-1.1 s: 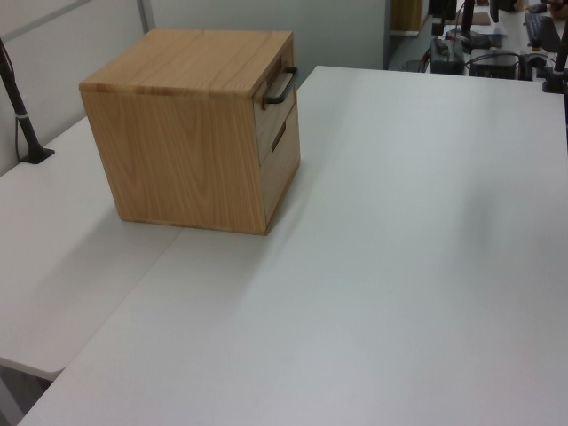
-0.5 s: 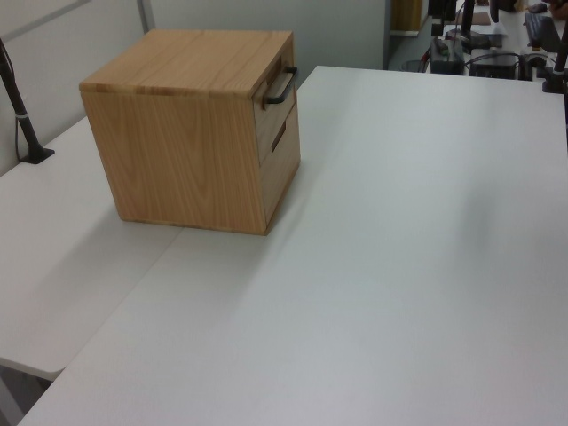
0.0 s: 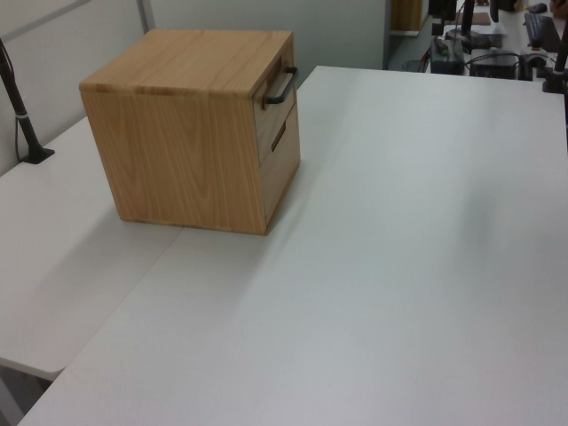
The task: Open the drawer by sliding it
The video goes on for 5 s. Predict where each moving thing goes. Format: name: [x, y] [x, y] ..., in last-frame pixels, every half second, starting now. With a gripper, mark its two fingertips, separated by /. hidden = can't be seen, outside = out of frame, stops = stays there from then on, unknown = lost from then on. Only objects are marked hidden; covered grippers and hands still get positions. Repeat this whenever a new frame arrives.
gripper: [450, 20]/[438, 35] [451, 21]/[438, 36] [451, 21]/[439, 36] [449, 23]/[437, 37] [445, 32]/[433, 42] [418, 46]/[399, 50] [381, 54]/[349, 44] [351, 68]/[318, 47] [312, 95]/[285, 75] [296, 95]/[285, 86] [292, 91]/[287, 87]

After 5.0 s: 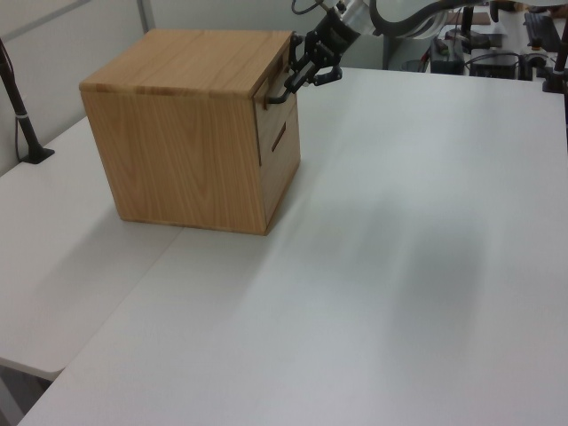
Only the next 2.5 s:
wooden drawer with black handle: [222, 97] [253, 98] [302, 100] [326, 101] stops
gripper: [292, 91]/[287, 87] [324, 92]/[318, 88] [385, 91]/[378, 89] [417, 94]/[402, 89] [442, 55]/[415, 51] [449, 50]/[433, 67]

